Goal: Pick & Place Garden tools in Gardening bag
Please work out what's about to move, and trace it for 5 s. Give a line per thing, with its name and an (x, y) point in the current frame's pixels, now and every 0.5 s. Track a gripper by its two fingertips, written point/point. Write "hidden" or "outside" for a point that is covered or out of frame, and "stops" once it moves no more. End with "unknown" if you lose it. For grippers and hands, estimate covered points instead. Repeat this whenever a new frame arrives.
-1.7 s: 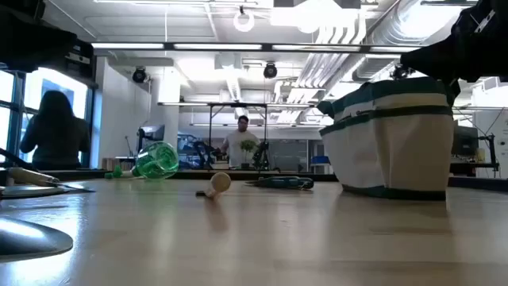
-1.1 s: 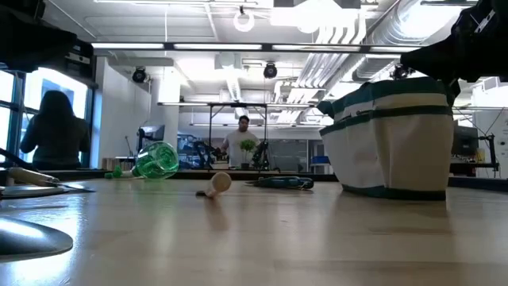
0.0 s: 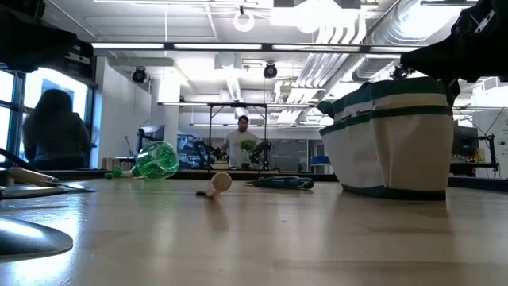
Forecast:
robot's left gripper: (70, 36)/(70, 36) (70, 36)/(70, 36) (74, 32)/(74, 32) (75, 32)/(75, 32) (97, 46)/(95, 44) (120, 55)/(105, 34) outside outside (122, 11)/(123, 7) (121, 20)/(122, 16) (125, 24)/(128, 20)
robot's right gripper: (400, 61)/(400, 61) (400, 61)/(400, 61) (400, 60)/(400, 60) (400, 55)/(400, 55) (409, 41)/(407, 44) (404, 34)/(397, 54) (409, 9)/(399, 32) outside/(406, 14) outside/(403, 21) outside outside

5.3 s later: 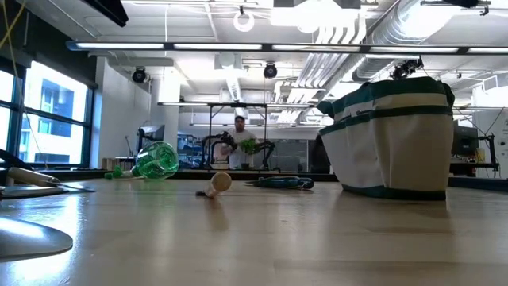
red gardening gloves: hidden hidden hidden hidden hidden hidden hidden (416, 12) (369, 59) (384, 78) (376, 89)
robot's left gripper: (127, 28)/(129, 24) (135, 33)/(138, 30) (135, 44)/(137, 40) (130, 49)/(132, 41) (134, 66)/(137, 61) (141, 82)/(141, 77) (142, 83)/(142, 79) (152, 80)/(154, 78) (151, 81)/(152, 79) (127, 114)/(126, 119) (129, 113)/(128, 118)
robot's right gripper: outside outside outside outside outside outside outside outside (375, 73)/(378, 73) (393, 98)/(397, 98) (378, 109)/(390, 109)

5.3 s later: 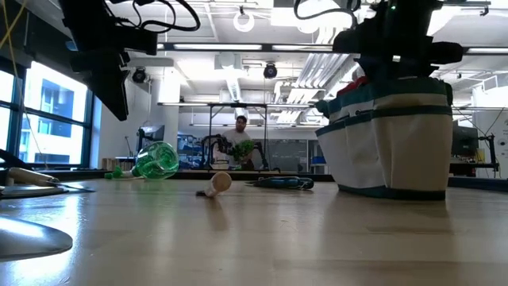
beige and green gardening bag: (387, 138) (389, 140) (392, 141) (399, 140) (405, 139) stops
robot's left gripper: (127, 115)/(125, 119) (124, 117)/(122, 120) (124, 117)/(122, 120) (123, 117)/(121, 120) (123, 117)/(121, 120) (130, 106)/(127, 116) (110, 122)/(97, 125) (127, 127)/(115, 130) (138, 141)/(130, 144) (134, 157)/(126, 161) (147, 158)/(141, 162)
robot's right gripper: (374, 109)/(392, 109) (377, 109)/(403, 106) (386, 115)/(414, 113) (408, 111)/(438, 111) (409, 63)/(438, 73) outside outside outside outside outside outside

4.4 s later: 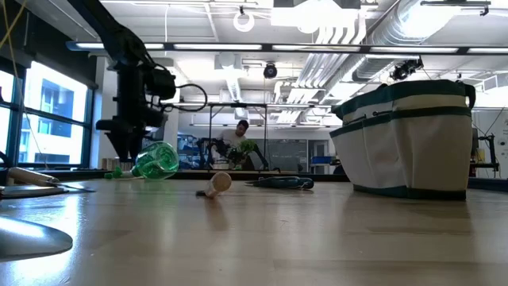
green spray bottle: (149, 162) (153, 162) (157, 163) (162, 163) (169, 159) (177, 103) (182, 33) hidden hidden hidden hidden
robot's left gripper: (134, 157)/(125, 160) (143, 157)/(137, 162) (139, 168)/(136, 171) (141, 181)/(138, 184) (143, 181)/(143, 183) (157, 130)/(154, 132) (202, 8)/(199, 4) outside outside outside outside

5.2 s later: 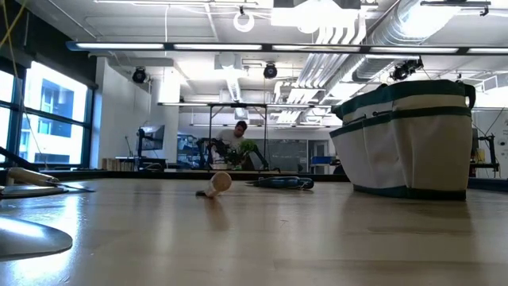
beige and green gardening bag: (405, 139) (405, 139) (405, 139) (405, 139) (405, 139) (405, 139) (405, 139) (405, 139) (405, 139) (412, 139) (419, 138)
green spray bottle: hidden hidden hidden hidden hidden hidden hidden (372, 27) (387, 59) (399, 84) hidden
robot's right gripper: outside outside outside outside outside outside outside (375, 50)/(385, 57) (393, 72)/(405, 76) (410, 88)/(422, 91) (434, 119)/(448, 118)

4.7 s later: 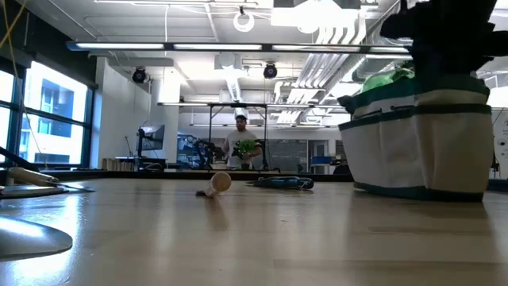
beige and green gardening bag: (418, 138) (420, 138) (423, 138) (425, 137) (426, 137) (428, 137) (429, 137) (429, 137) (429, 137) (429, 137) (441, 133)
robot's left gripper: outside outside outside outside outside outside outside (293, 23)/(293, 22) (301, 105)/(301, 105) (323, 142)/(323, 142) (387, 123)/(387, 123)
robot's right gripper: (418, 103)/(431, 104) (429, 121)/(444, 121) (428, 123)/(450, 123) (430, 111)/(455, 115) (412, 57)/(432, 73) outside outside outside outside (469, 110)/(469, 110) (439, 123)/(439, 123)

